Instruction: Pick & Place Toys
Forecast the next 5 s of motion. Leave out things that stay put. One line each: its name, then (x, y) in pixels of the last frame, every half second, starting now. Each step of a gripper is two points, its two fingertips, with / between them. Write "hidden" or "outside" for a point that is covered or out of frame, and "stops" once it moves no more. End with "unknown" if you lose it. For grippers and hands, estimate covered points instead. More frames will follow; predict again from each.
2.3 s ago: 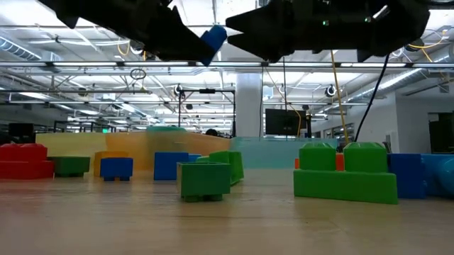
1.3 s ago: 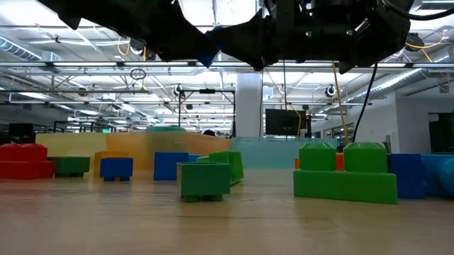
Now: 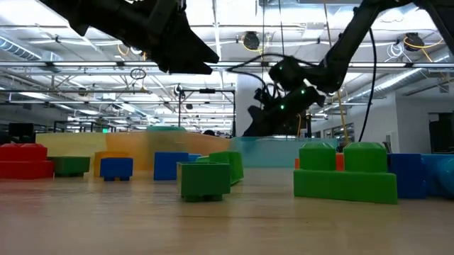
small blue block: (250, 145) (251, 151) stops
red block: (23, 162) (23, 162) (23, 162) (43, 145) (77, 117) (110, 89) (166, 82) (192, 87) (218, 92) stops
robot's left gripper: (213, 71)/(220, 59) (199, 82)/(200, 74) (76, 129)/(41, 122) (35, 165)/outside (28, 170)/(6, 171) (93, 111)/(83, 103) (179, 101)/(178, 96) (214, 98)/(214, 96) (215, 99)/(216, 97) (215, 99)/(216, 97) (220, 95)/(222, 90)
robot's right gripper: (247, 136)/(250, 136) (250, 123)/(259, 126) (264, 63)/(267, 74) (270, 50)/(270, 63) (274, 60)/(274, 71) (273, 48)/(271, 61) (276, 43)/(271, 58) (264, 79)/(259, 91) (235, 86)/(232, 96) (228, 90)/(229, 96) (230, 91)/(230, 94)

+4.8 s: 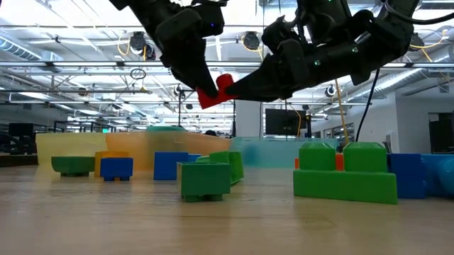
red block: (218, 91) (237, 79) (265, 82) (270, 125) (275, 139) (280, 153) (282, 158) stops
dark green curved block: (73, 166) (73, 166) (73, 166) (73, 166) (73, 166) (73, 166) (73, 166) (80, 159) (113, 120) (147, 81) (179, 63)
yellow block: (111, 164) (111, 164) (111, 164) (111, 164) (111, 164) (111, 164) (111, 164) (112, 164) (117, 164) (122, 164) (123, 164)
robot's left gripper: (216, 99)/(217, 96) (210, 64)/(211, 53) (170, 59)/(165, 44) (149, 63)/(143, 47) (149, 65)/(145, 46) (150, 61)/(146, 41) (119, 95)/(96, 79) (94, 160)/(63, 161) (88, 174)/(66, 177) (135, 118)/(125, 112) (207, 56)/(207, 52)
robot's right gripper: (228, 92)/(229, 95) (245, 75)/(244, 78) (272, 80)/(275, 81) (274, 122)/(278, 122) (275, 142)/(281, 142) (268, 114)/(279, 116) (263, 60)/(269, 69) (263, 60)/(268, 69) (264, 65)/(270, 75) (263, 64)/(267, 75) (240, 59)/(243, 71)

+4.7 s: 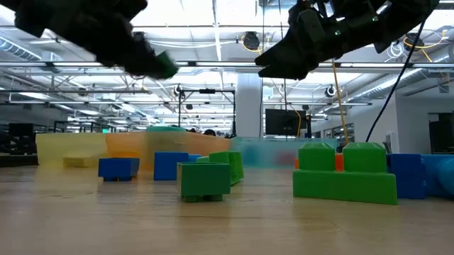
dark green curved block: (160, 66) (191, 61) (210, 58) (210, 58) (213, 56) (232, 57) (263, 93) (292, 127) (302, 133) hidden hidden
robot's left gripper: (176, 73)/(169, 68) (216, 61)/(216, 58) (217, 64)/(218, 60) (217, 65)/(217, 62) (216, 66)/(219, 56) (216, 67)/(219, 55) (216, 67)/(219, 55) (216, 68)/(219, 57) (216, 68)/(219, 57) (212, 60)/(210, 42) (132, 120)/(108, 115)
robot's right gripper: (258, 63)/(261, 74) (232, 52)/(232, 64) (212, 52)/(213, 64) (213, 56)/(213, 62) (213, 53)/(213, 57) (238, 43)/(239, 47) (264, 90)/(267, 91) (294, 124)/(298, 124) (297, 128)/(308, 128) (279, 86)/(287, 92) (281, 49)/(286, 61)

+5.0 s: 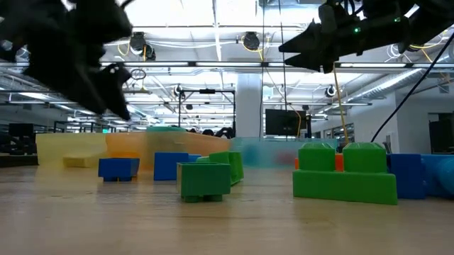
yellow block: (123, 164) (123, 164) (109, 165) (109, 165) (109, 165) (145, 127) (195, 64) (237, 4) (238, 3) (240, 2) (245, 20)
blue curved block: (118, 169) (118, 169) (106, 173) (107, 173) (108, 173) (122, 172) (130, 172) stops
blue rectangular block: (171, 166) (171, 166) (171, 166) (171, 166) (171, 166) (179, 166) (184, 166) stops
robot's left gripper: (132, 120)/(108, 115) (149, 136)/(147, 146) (130, 147)/(125, 148) (117, 154)/(81, 158) (123, 178)/(93, 186) (125, 173)/(114, 176) (214, 80)/(220, 67) (248, 16)/outside (248, 22)/(253, 1) (247, 20)/outside (226, 28)/(227, 6)
robot's right gripper: (281, 49)/(286, 61) (281, 39)/(285, 54) (283, 20)/(283, 37) (283, 18)/(283, 34) (283, 18)/(283, 35) (283, 18)/(283, 36) (283, 18)/(272, 24) (243, 22)/(235, 9) (243, 4)/outside outside (258, 23)/(256, 24)

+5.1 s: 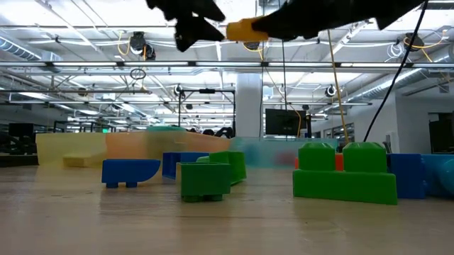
yellow block: (248, 30) (257, 87) (282, 122) hidden hidden hidden hidden hidden hidden hidden hidden
pale flat toy piece: hidden hidden hidden hidden hidden hidden hidden hidden hidden (291, 72) (278, 66)
robot's left gripper: (225, 38)/(225, 21) (207, 63)/(208, 53) (174, 84)/(176, 77) (177, 68)/(179, 58) (178, 64)/(179, 54) (177, 70)/(179, 59) (180, 65)/(179, 49) (179, 62)/(180, 42) (180, 56)/(181, 31) (233, 59)/(241, 34) (264, 75)/(279, 55)
robot's right gripper: (255, 26)/(253, 28) (261, 81)/(261, 82) (283, 116)/(285, 117) (296, 127)/(301, 127) (289, 117)/(297, 115) (365, 117)/(349, 120) (422, 168)/(396, 164) (415, 176)/(403, 174) (350, 101)/(345, 101) (290, 76)/(289, 72) (280, 73)/(280, 68)

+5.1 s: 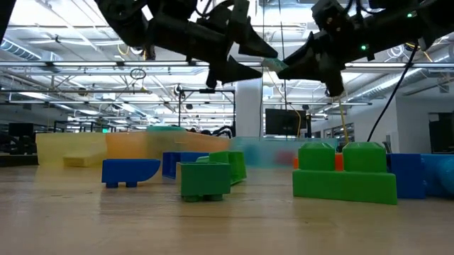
blue curved block: (130, 172) (130, 172) (130, 172) (130, 172) (133, 170) (135, 168) (138, 167) (155, 138) (215, 68) (235, 58) (238, 63)
pale flat toy piece: (275, 65) (280, 105) hidden hidden hidden hidden hidden hidden hidden hidden hidden
robot's left gripper: (263, 73)/(277, 53) (229, 43)/(238, 26) (203, 49)/(210, 32) (205, 49)/(198, 22) (154, 132)/(126, 114) (142, 178)/(129, 169) (148, 176)/(138, 173) (144, 169)/(141, 166) (215, 68)/(216, 63) (236, 73)/(238, 71) (237, 73)/(239, 71)
robot's right gripper: (281, 72)/(281, 68) (285, 108)/(287, 106) (297, 127)/(304, 126) (288, 106)/(296, 109) (286, 88)/(292, 92) (282, 76)/(287, 81) (280, 72)/(286, 77) (280, 72)/(285, 76) (280, 70)/(284, 74) (273, 59)/(268, 65) (249, 61)/(247, 68)

